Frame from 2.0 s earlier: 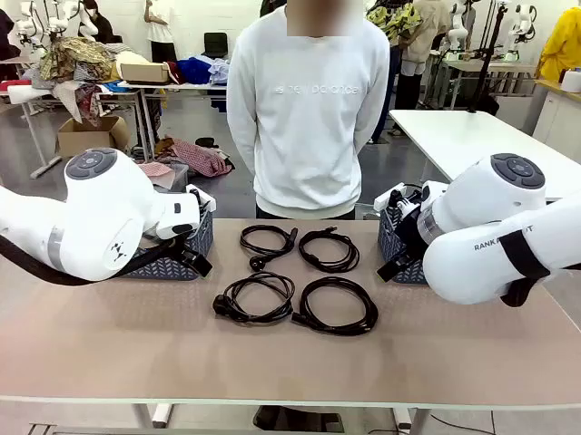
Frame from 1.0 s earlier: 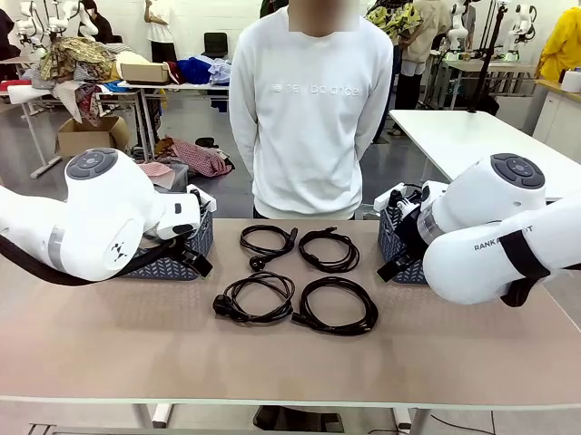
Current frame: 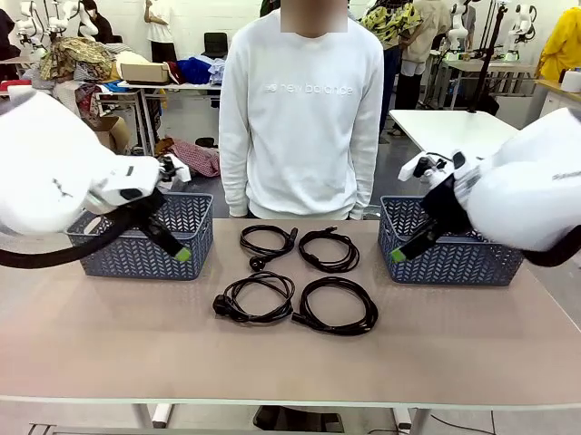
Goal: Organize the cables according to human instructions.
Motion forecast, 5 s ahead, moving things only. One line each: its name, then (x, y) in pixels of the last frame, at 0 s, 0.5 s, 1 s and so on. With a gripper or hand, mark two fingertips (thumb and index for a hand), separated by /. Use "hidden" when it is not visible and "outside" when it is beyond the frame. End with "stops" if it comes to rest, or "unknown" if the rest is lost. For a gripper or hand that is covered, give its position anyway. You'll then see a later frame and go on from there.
robot's left gripper: (185, 257)/(165, 235) (161, 246)/(150, 225) (156, 239)/(147, 221) stops
robot's right gripper: (417, 236)/(395, 258) (435, 222)/(423, 241) (436, 218)/(425, 235) (437, 220)/(425, 236) (438, 220)/(427, 236) (438, 219)/(427, 236) (438, 219)/(426, 235) (419, 230)/(410, 250) (383, 262)/(380, 288) (374, 275)/(372, 303) (374, 276)/(372, 303)

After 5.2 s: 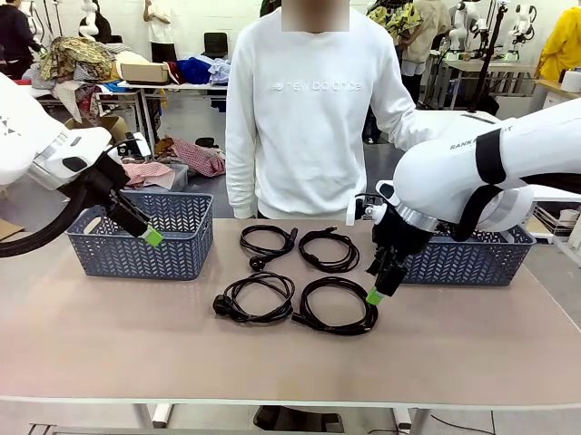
coiled black cable: (337, 306) (337, 306) (337, 306) (337, 306) (337, 306) (337, 306) (337, 306) (337, 307) (339, 312) (344, 311) (351, 297)
hand on the right: outside outside (438, 177)/(458, 190) (437, 177)/(457, 190) (436, 177)/(456, 190) (436, 177)/(456, 190) (435, 177)/(455, 190) (435, 178)/(455, 191) (434, 179)/(455, 191) (439, 177)/(459, 189) (451, 172)/(471, 184)
robot's right gripper: (372, 277)/(370, 305) (350, 291)/(347, 321) (344, 302)/(339, 333) (341, 308)/(336, 340) (338, 313)/(334, 346) (335, 319)/(331, 352) (331, 325)/(328, 357) (333, 328)/(330, 351) (335, 337)/(334, 344) (340, 344)/(339, 349) (350, 326)/(350, 330)

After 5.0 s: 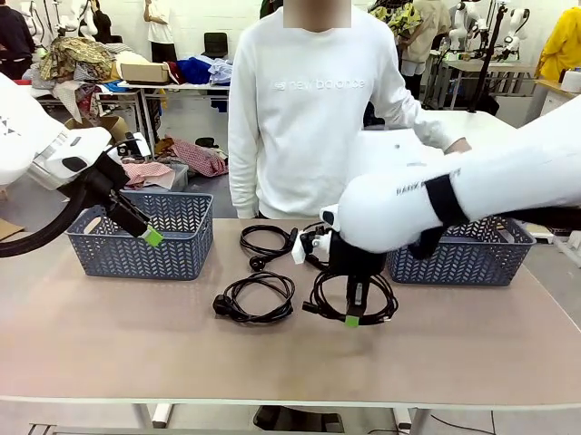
coiled black cable: (351, 297) (382, 259) (423, 222) (435, 206) (435, 206) (443, 206) (450, 206) (444, 224) (438, 242) (436, 249) (436, 249)
robot's right gripper: (350, 326)/(350, 330) (391, 288)/(393, 292) (440, 242)/(443, 245) (448, 224)/(450, 227) (446, 225)/(449, 227) (455, 222)/(457, 225) (460, 224)/(462, 227) (455, 225)/(456, 228) (450, 220)/(456, 229) (448, 211)/(457, 226) (452, 211)/(463, 230)

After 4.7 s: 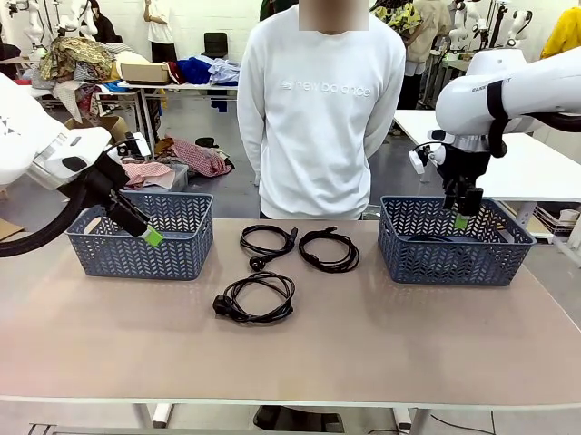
hand on the left: outside outside outside outside outside outside outside outside (178, 209)/(167, 215) (153, 206)/(141, 214) (151, 208)/(140, 217)
robot's right gripper: (449, 210)/(459, 228) (451, 211)/(462, 230) (448, 209)/(453, 228) (425, 215)/(421, 238) (404, 229)/(399, 255) (403, 233)/(401, 260) stops

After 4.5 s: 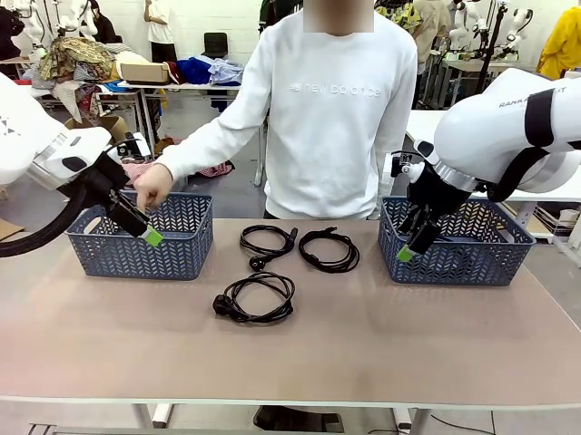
hand on the left: (153, 206)/(141, 214) (151, 208)/(140, 217) (149, 210)/(139, 220) (148, 212)/(140, 223) (150, 213)/(144, 225) (152, 214)/(146, 226) stops
robot's left gripper: (157, 241)/(147, 222) (157, 241)/(147, 222) (159, 242)/(150, 222) (190, 256)/(190, 230) (217, 280)/(224, 252) (223, 285)/(231, 257) (223, 285)/(230, 256) (235, 299)/(243, 269) (246, 324)/(255, 294) (246, 331)/(256, 301) (244, 335)/(255, 306)

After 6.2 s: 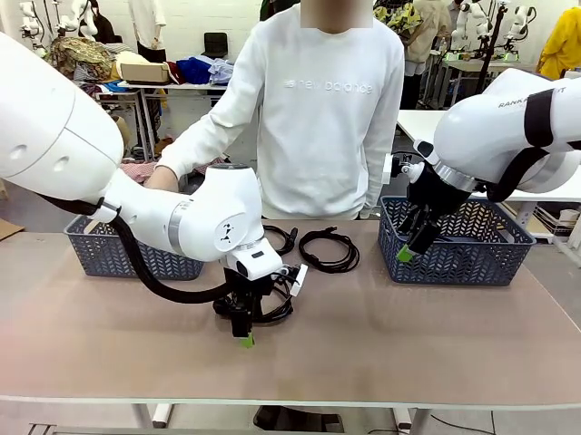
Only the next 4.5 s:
black power cord with plug: (255, 298) (255, 300) (254, 303) (253, 303) (253, 283) (245, 242) (222, 206) (218, 202) (213, 204) (178, 202)
hand on the left: (157, 211)/(149, 223) (158, 211)/(150, 223) (159, 211)/(151, 223) (160, 208)/(152, 219) (163, 195)/(154, 205) outside outside outside outside outside
robot's left gripper: (248, 344)/(259, 315) (250, 345)/(259, 320) (253, 339)/(257, 326) (250, 331)/(252, 327) (254, 308)/(256, 303) (245, 259)/(247, 254) (219, 222)/(221, 218) (219, 219)/(221, 215) (217, 220)/(219, 216) (178, 217)/(181, 214)

